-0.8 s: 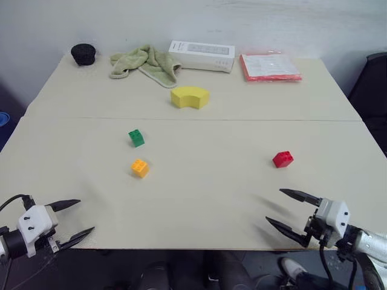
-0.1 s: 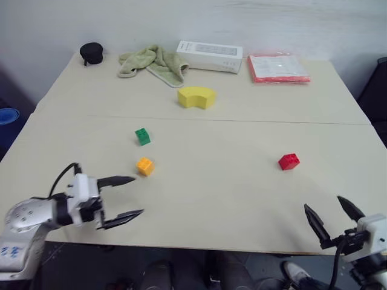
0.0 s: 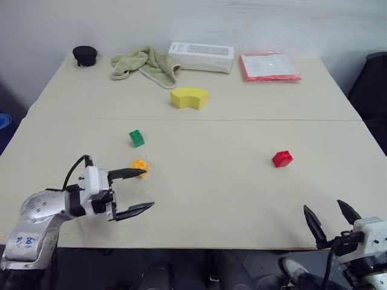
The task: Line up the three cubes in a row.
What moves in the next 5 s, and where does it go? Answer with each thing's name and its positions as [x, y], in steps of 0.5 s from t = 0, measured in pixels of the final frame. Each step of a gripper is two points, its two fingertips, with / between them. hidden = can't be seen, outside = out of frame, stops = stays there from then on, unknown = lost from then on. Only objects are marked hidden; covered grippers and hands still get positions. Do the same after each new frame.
red toy brick: [283, 159] [283, 159] [283, 159] [264, 168] [243, 181] [240, 184] [241, 185] [239, 184] [239, 184] [242, 185] [245, 185]
green toy brick: [137, 138] [137, 138] [137, 138] [137, 138] [137, 138] [138, 138] [139, 138] [137, 138] [137, 138] [141, 137] [144, 135]
left gripper: [147, 171]/[155, 202] [155, 174]/[163, 205] [163, 177]/[171, 207] [159, 175]/[167, 205] [153, 172]/[162, 201] [120, 176]/[134, 200] [79, 181]/[102, 196] [126, 165]/[144, 176] [124, 156]/[144, 169] [117, 139]/[136, 154] [131, 126]/[146, 140]
right gripper: [337, 200]/[304, 205] [313, 179]/[287, 182] [288, 157]/[270, 159] [265, 160]/[256, 174] [238, 167]/[240, 192] [245, 164]/[244, 194] [254, 163]/[246, 195] [252, 162]/[242, 193] [249, 165]/[239, 196] [248, 166]/[237, 196] [251, 155]/[237, 185]

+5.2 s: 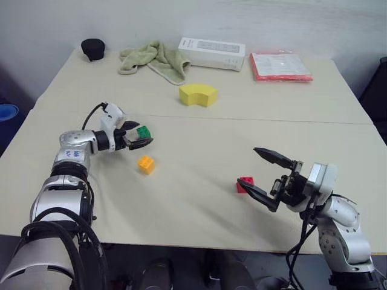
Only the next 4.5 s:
green toy brick: [144, 134] [143, 136] [162, 149] [193, 171] [210, 183] stops
orange toy brick: [146, 165] [145, 165] hidden hidden hidden [145, 166] [145, 166] [152, 167] [158, 169] [164, 173]
left gripper: [140, 124]/[154, 139] [141, 128]/[151, 138] [162, 142]/[169, 152] [194, 164]/[198, 177] [213, 175]/[215, 195] [202, 148]/[206, 178] [114, 148]/[129, 170] [132, 154]/[143, 172] [150, 159]/[158, 174] [162, 165]/[167, 180]
right gripper: [253, 149]/[237, 179] [260, 157]/[243, 186] [270, 163]/[253, 193] [284, 171]/[267, 202] [291, 176]/[275, 207] [284, 169]/[269, 200] [269, 159]/[254, 191] [266, 161]/[252, 193] [263, 164]/[250, 196] [262, 164]/[249, 196]

